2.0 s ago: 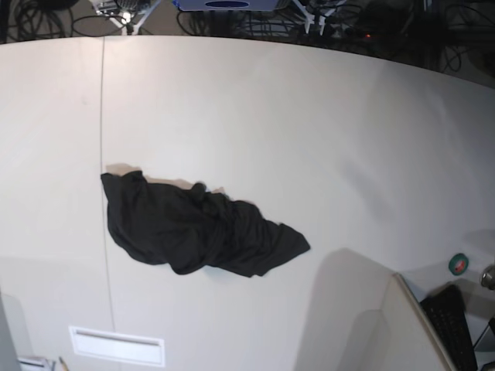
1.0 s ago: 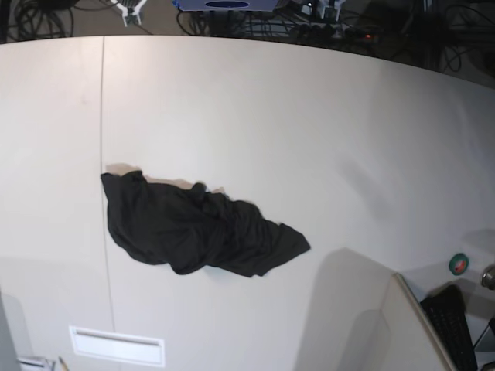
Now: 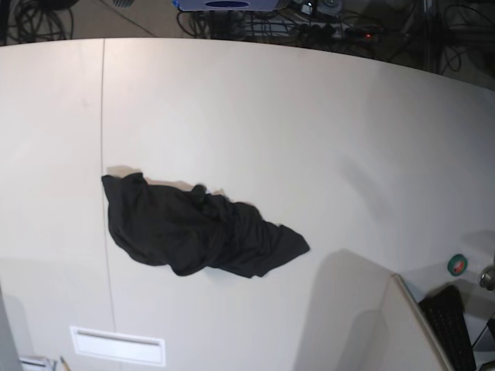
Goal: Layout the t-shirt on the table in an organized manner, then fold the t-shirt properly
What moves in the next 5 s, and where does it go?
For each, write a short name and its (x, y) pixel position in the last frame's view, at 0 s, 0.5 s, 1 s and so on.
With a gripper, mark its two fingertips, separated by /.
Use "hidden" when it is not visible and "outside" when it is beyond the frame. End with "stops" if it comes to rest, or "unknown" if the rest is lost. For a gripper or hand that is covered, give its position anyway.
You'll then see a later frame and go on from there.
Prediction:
black t-shirt: (197, 227) (197, 227) (197, 227) (197, 227) (194, 231) (182, 236) (178, 238) (182, 233) (186, 227) (181, 228) (181, 226)
robot's left gripper: outside (380, 57)/(380, 57) (375, 161)/(368, 161) (389, 183)/(355, 184) (383, 183)/(351, 184) (310, 218)/(276, 211) (259, 231)/(224, 219) (224, 202)/(191, 186) (392, 176)/(360, 176) (397, 180)/(365, 180) (395, 184)/(362, 184)
robot's right gripper: outside (103, 94)/(103, 94) (222, 220)/(181, 237) (218, 238)/(189, 254) (168, 273)/(166, 274) (74, 296)/(73, 296) (67, 295)/(65, 295) (45, 270)/(43, 270) (136, 256)/(103, 255) (211, 209)/(187, 210) (187, 223)/(185, 223)

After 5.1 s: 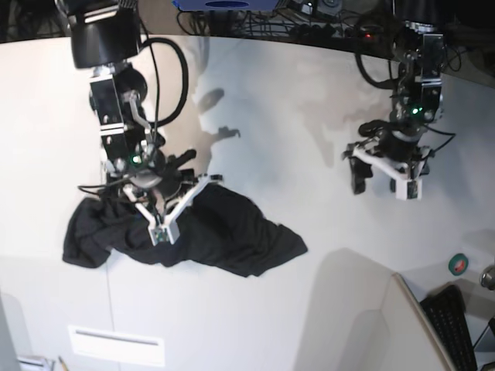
black t-shirt: (181, 226) (181, 221) (181, 211) (174, 245) (167, 279) (151, 252) (131, 196) (119, 189) (119, 189) (119, 189) (125, 204)
robot's left gripper: (387, 191)/(355, 192) (323, 233)/(294, 242) (274, 229)/(270, 229) (294, 278)/(293, 278) outside (298, 277)/(297, 277) (213, 104)/(212, 103) (269, 151)/(222, 115) (256, 188)/(215, 188) (219, 212)/(176, 207) (205, 203)/(204, 202)
robot's right gripper: (189, 216)/(188, 216) (176, 204)/(174, 204) (173, 182)/(172, 182) (138, 252)/(136, 252) outside (62, 287)/(60, 288) (26, 145)/(24, 144) (17, 158)/outside (108, 160)/(77, 164) (126, 159)/(95, 167) (129, 149)/(107, 155)

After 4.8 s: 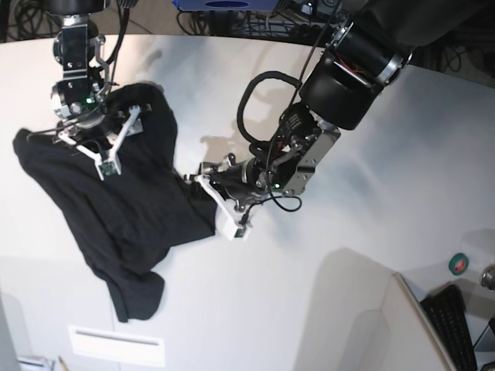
black t-shirt: (119, 189) (133, 227) (147, 264) (157, 287) (152, 252) (147, 216) (145, 208) (144, 207) (144, 206) (153, 201) (162, 199)
robot's left gripper: (210, 198)/(191, 195) (242, 215)/(242, 215) (309, 288)/(308, 288) outside (262, 271)/(261, 271) (287, 136)/(286, 136) (339, 168)/(299, 168) (322, 201)/(287, 216) (299, 212)/(287, 216) (354, 186)/(353, 186) (380, 181)/(379, 182)
robot's right gripper: (130, 145)/(101, 153) (120, 160)/(120, 160) (73, 237)/(73, 237) outside (19, 250)/(18, 250) (56, 146)/(55, 146) (51, 141)/(50, 141) (58, 159)/(36, 162) (10, 151)/outside (17, 131)/(1, 116) (53, 130)/(28, 124)

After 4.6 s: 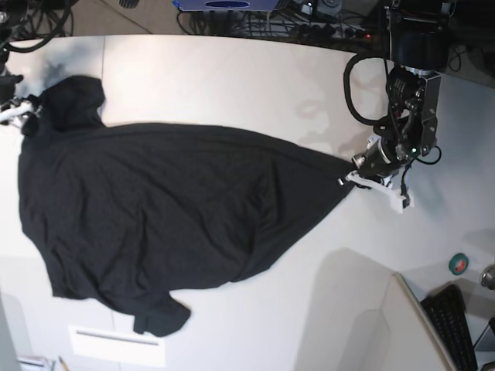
black t-shirt: (155, 200) (164, 198) (173, 197) (177, 193) (175, 189) (175, 189) (175, 189) (175, 189) (181, 214) (183, 277) (166, 340)
robot's left gripper: (356, 186)/(356, 186) (393, 182)/(392, 183) (402, 178)/(402, 178) (402, 174)/(401, 174) (399, 174)/(399, 174) (400, 173)/(400, 174) (400, 171)/(399, 172) (400, 171)/(399, 171) (387, 214)/(386, 214) (365, 360)/(364, 361) outside
robot's right gripper: (27, 138)/(8, 127) (52, 130)/(27, 124) (61, 129)/(61, 129) (44, 122)/(44, 122) (10, 135)/(10, 135) (44, 116)/(29, 110) (58, 116)/(43, 112) (54, 116)/(40, 111) (24, 157)/(23, 157) (17, 317)/(16, 317) outside

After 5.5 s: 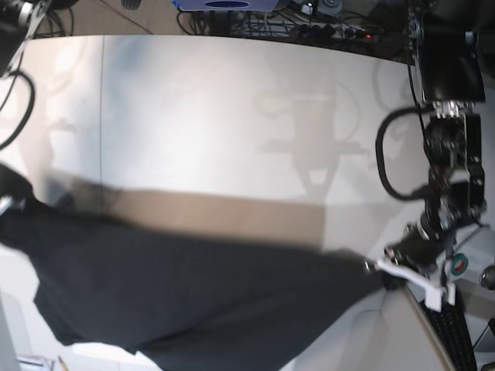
black t-shirt: (182, 292) (184, 232) (191, 216) (196, 199) (197, 202) (206, 200) (201, 203) (196, 207) (193, 210) (193, 213) (193, 214)
robot's left gripper: (386, 294)/(385, 294) (370, 201)/(369, 201) (380, 169)/(380, 169) (414, 137)/(413, 137) (419, 145)/(418, 145) (423, 132)/(422, 133) (428, 119)/(427, 119) (422, 157)/(421, 157) (398, 175)/(397, 175) (401, 180)/(400, 181) (398, 190)/(398, 191)
robot's right gripper: outside (19, 164)/(18, 164) (19, 127)/(19, 127) (19, 96)/(18, 96) (39, 88)/(38, 88) (25, 84)/(24, 84) (27, 76)/(26, 76) (17, 120)/(16, 119) (30, 186)/(29, 186) (31, 203)/(30, 202) (35, 209)/(34, 209)

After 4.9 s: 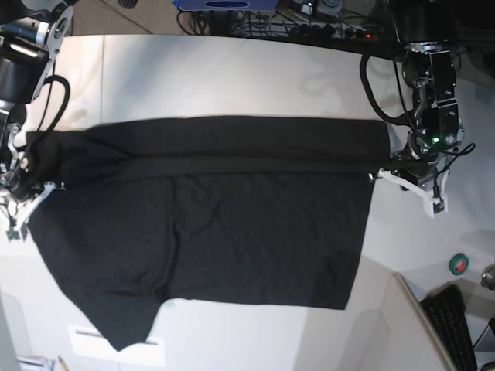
black t-shirt: (193, 214) (193, 214) (193, 214) (194, 214) (195, 215) (195, 215) (195, 215) (194, 215) (198, 214) (205, 210) (209, 208)
robot's left gripper: (401, 188)/(400, 188) (425, 203)/(381, 218) (370, 165)/(370, 165) (368, 160)/(368, 160) (371, 159)/(371, 159) (372, 159)/(372, 159) (378, 158)/(378, 158) (378, 159)/(378, 159) (379, 158)/(379, 158) (380, 154)/(380, 154) (421, 152)/(421, 152)
robot's right gripper: (36, 207)/(35, 206) (19, 215)/(1, 213) (34, 155)/(34, 155) (19, 149)/(19, 149) outside (37, 142)/(37, 142) (24, 149)/(24, 149) (4, 147)/(4, 147) outside (33, 157)/(33, 157) (7, 160)/(7, 160)

